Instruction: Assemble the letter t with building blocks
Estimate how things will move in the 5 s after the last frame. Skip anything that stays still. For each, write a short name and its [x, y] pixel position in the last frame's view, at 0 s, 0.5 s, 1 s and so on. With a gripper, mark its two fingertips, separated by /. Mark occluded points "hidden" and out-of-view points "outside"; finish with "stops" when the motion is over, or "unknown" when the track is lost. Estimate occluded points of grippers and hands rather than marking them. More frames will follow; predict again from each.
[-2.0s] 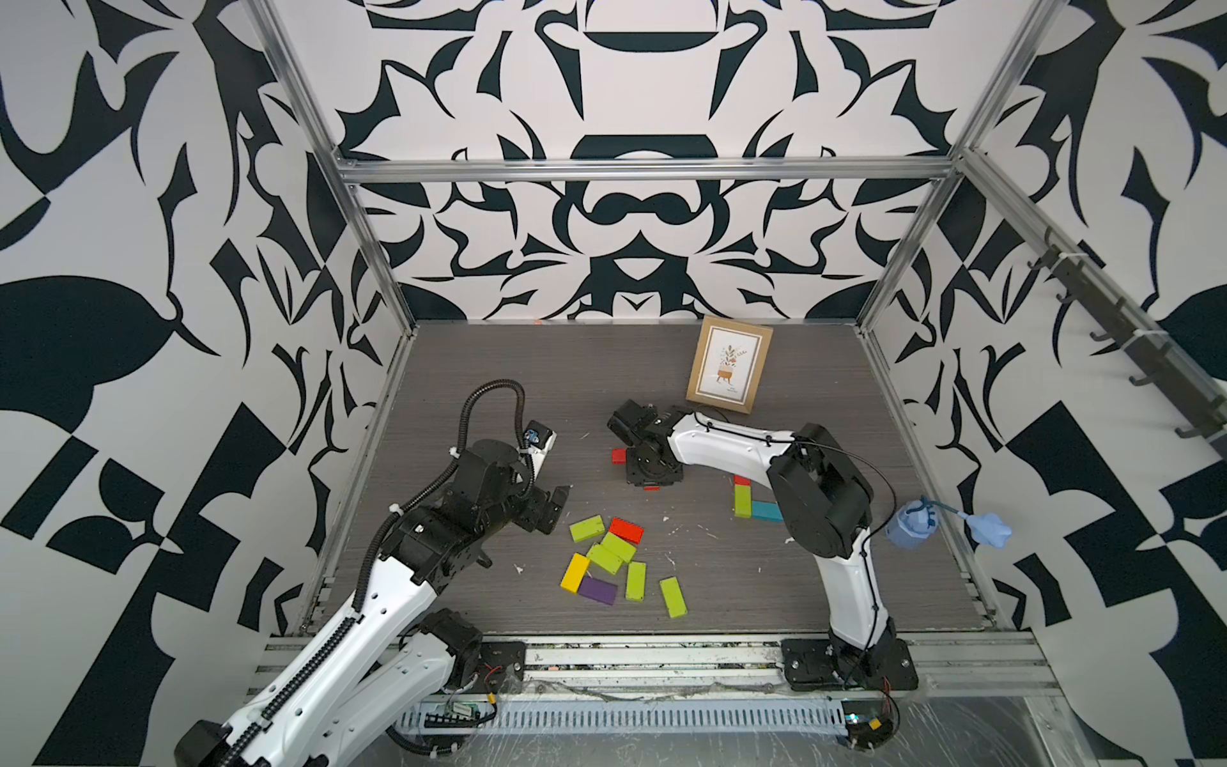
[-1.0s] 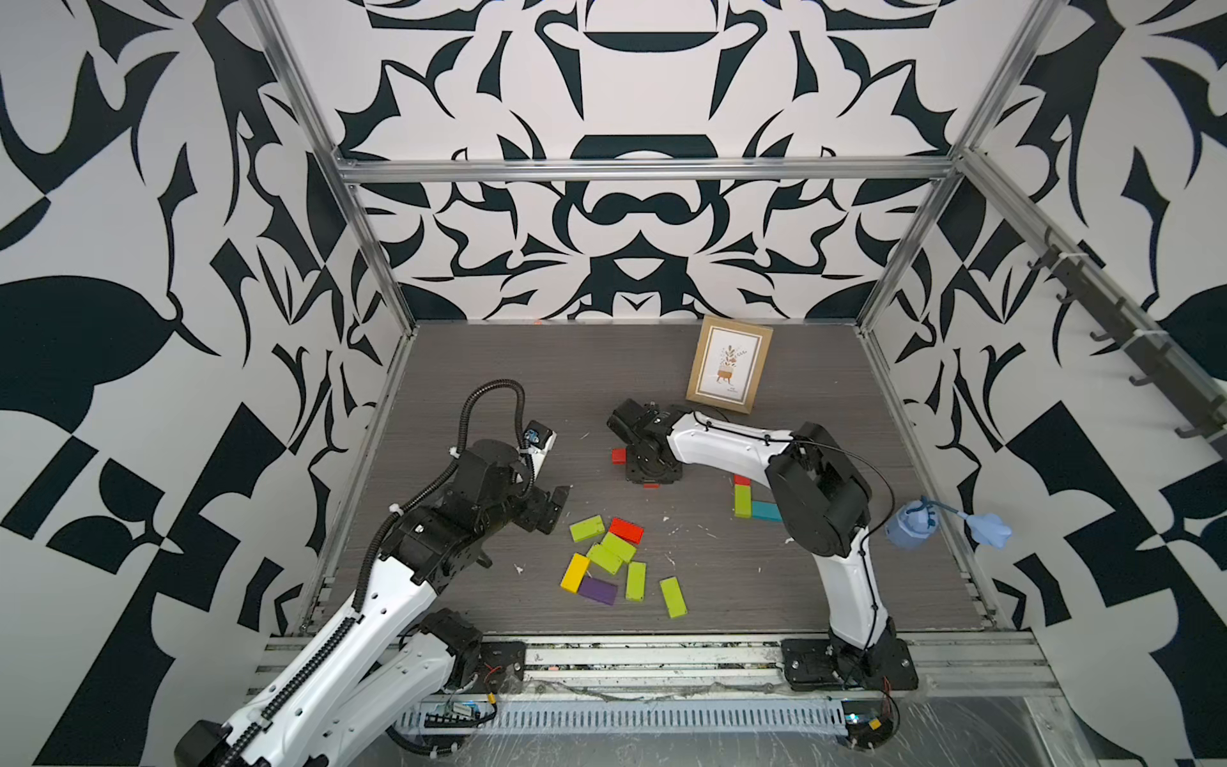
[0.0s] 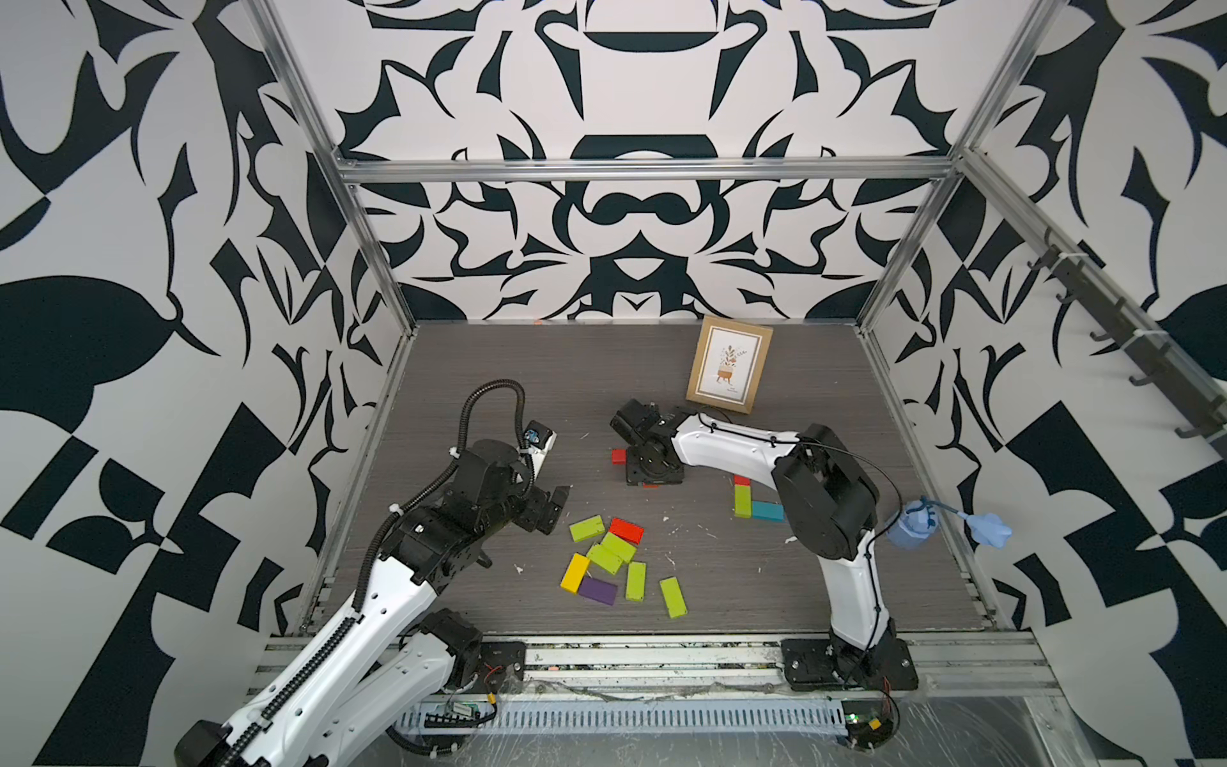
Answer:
lime green block: [673, 596] [673, 596] [673, 596] [673, 596] [673, 596] [673, 596] hidden hidden [660, 527] [658, 523] [655, 515]
robot's right gripper: [636, 475]/[663, 474] [632, 474]/[663, 468] [652, 531]/[683, 519] [662, 571]/[693, 560] [660, 587]/[690, 575] [664, 599]/[691, 589] [671, 600]/[686, 595] [660, 579]/[674, 576] [660, 537]/[674, 537] [645, 516]/[658, 516] [649, 510]/[662, 510]

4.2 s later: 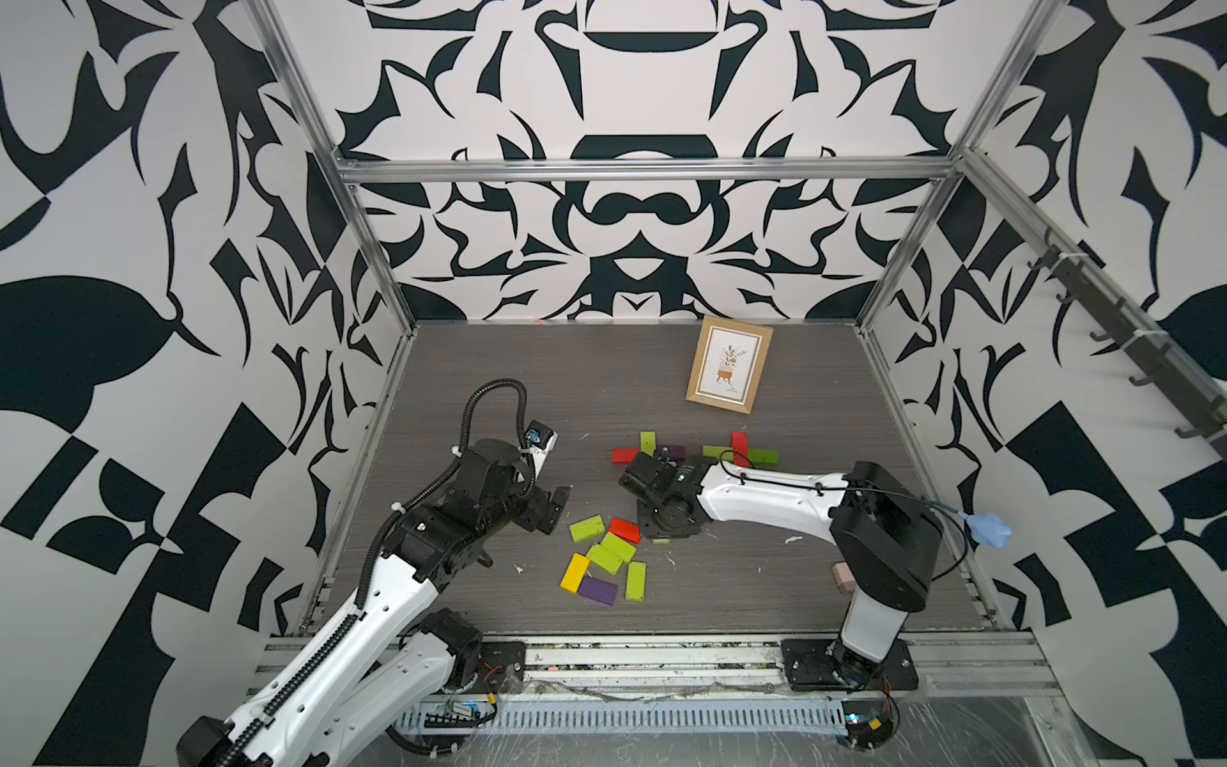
lime green block: [660, 527] [657, 520] [654, 512] [652, 506] stops
robot's right gripper: [652, 526]/[666, 526] [648, 513]/[661, 513] [645, 508]/[658, 508] [643, 505]/[656, 505] stops

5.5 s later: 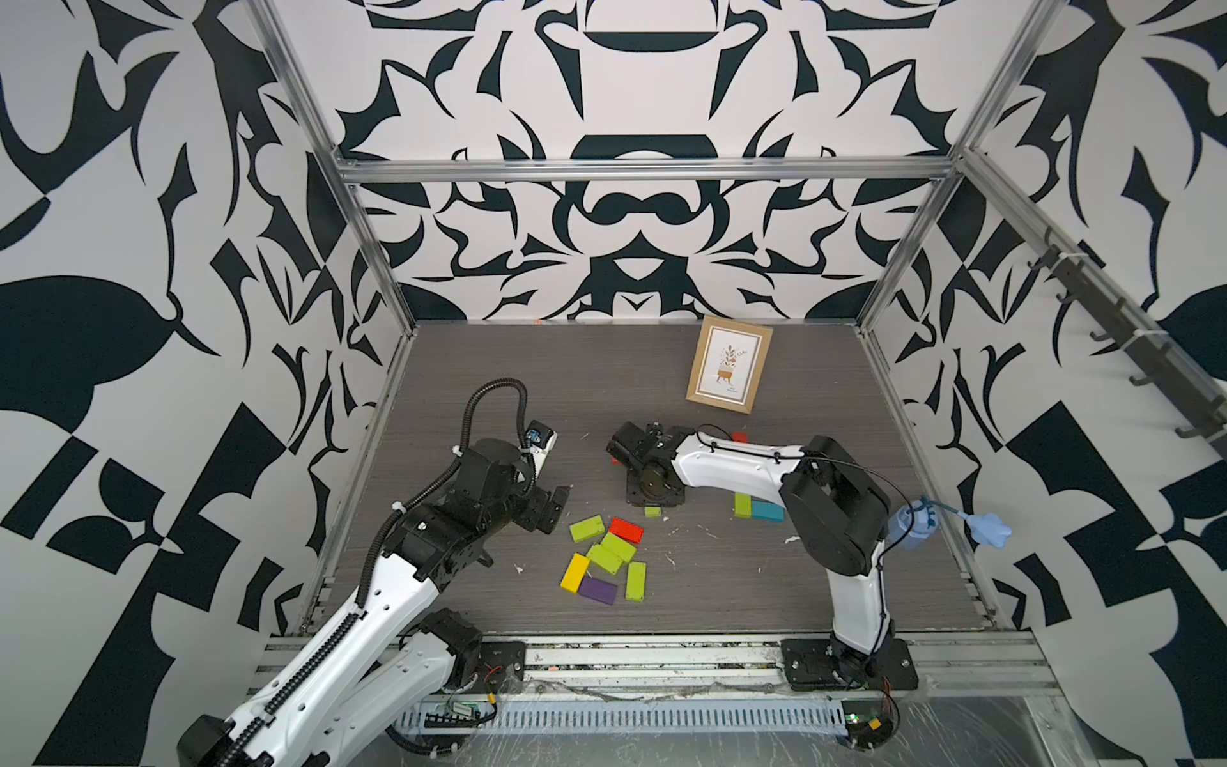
robot's right gripper: [642, 497]/[658, 498] [643, 496]/[658, 497] [636, 498]/[663, 497] [622, 486]/[650, 474] [617, 534]/[636, 511] [620, 544]/[632, 525] [626, 538]/[638, 519] [627, 540]/[637, 521] [626, 545]/[636, 526] stops

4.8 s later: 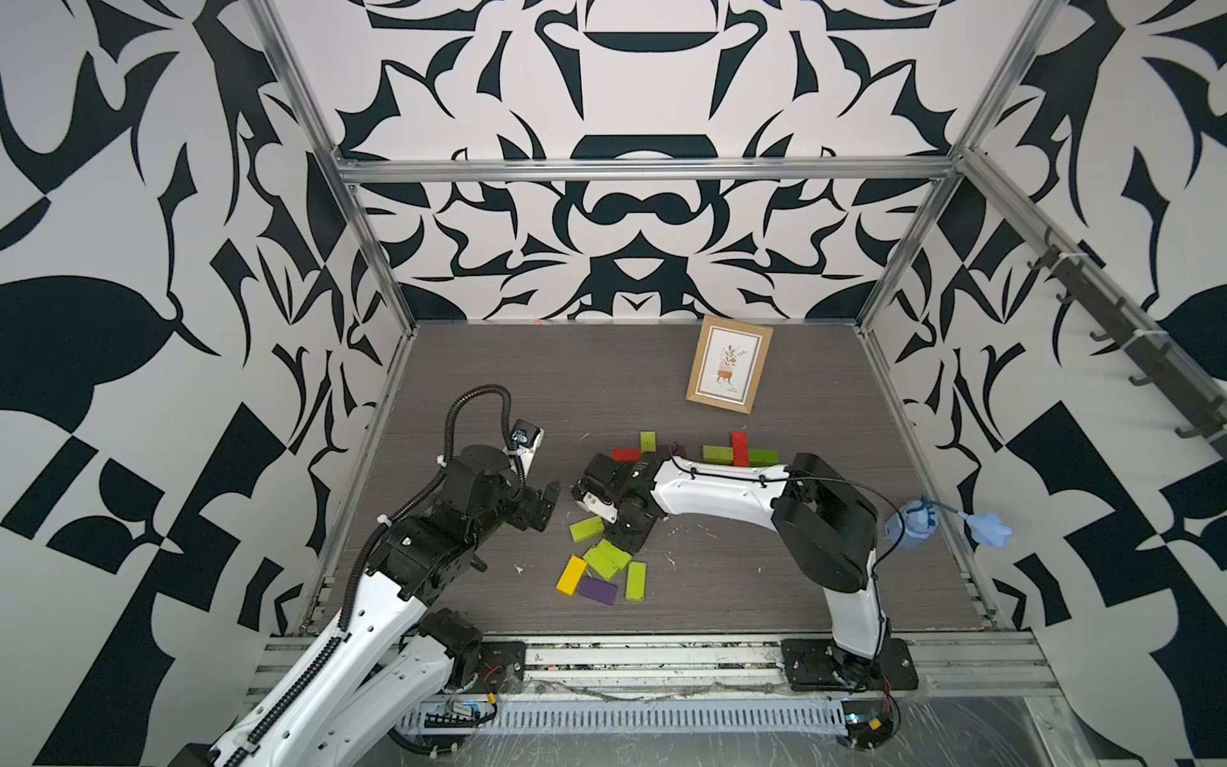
red block: hidden hidden [625, 502] [647, 481] [673, 449] [679, 454] [686, 460] [683, 471] [683, 493] [681, 504] [681, 506]
robot's right gripper: [623, 543]/[629, 531] [625, 542]/[630, 530] [625, 509]/[631, 497] [643, 482]/[648, 468] [675, 458]/[678, 443] [677, 463]/[681, 450] [686, 467]/[690, 455] [683, 481]/[685, 469] [685, 504]/[684, 491] [685, 512]/[683, 499] [684, 514]/[681, 501]

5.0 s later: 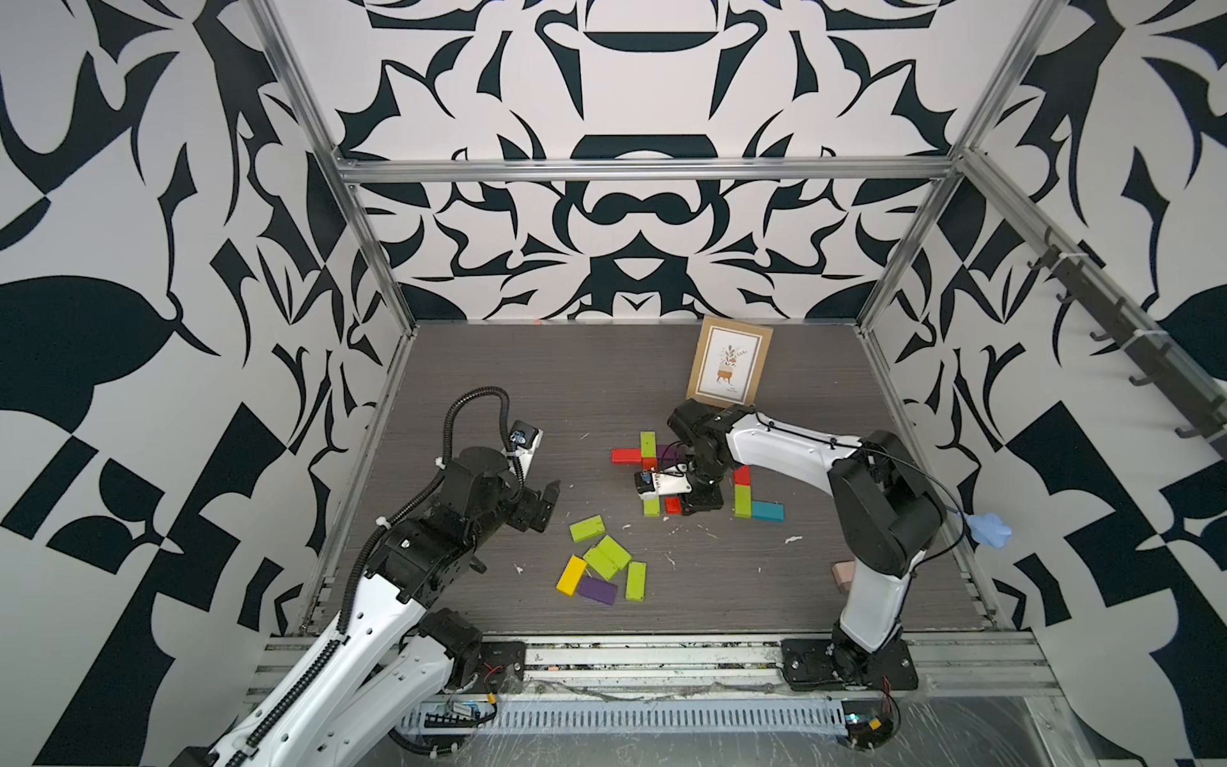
robot's right gripper: [684, 514]/[681, 501] [680, 517]/[677, 505] [679, 516]/[677, 503] [677, 515]/[675, 503] [677, 516]/[675, 504] [677, 516]/[675, 504] [677, 517]/[675, 503] [678, 521]/[676, 502] [675, 520]/[674, 498] [673, 514]/[672, 488] [672, 493]/[676, 453]

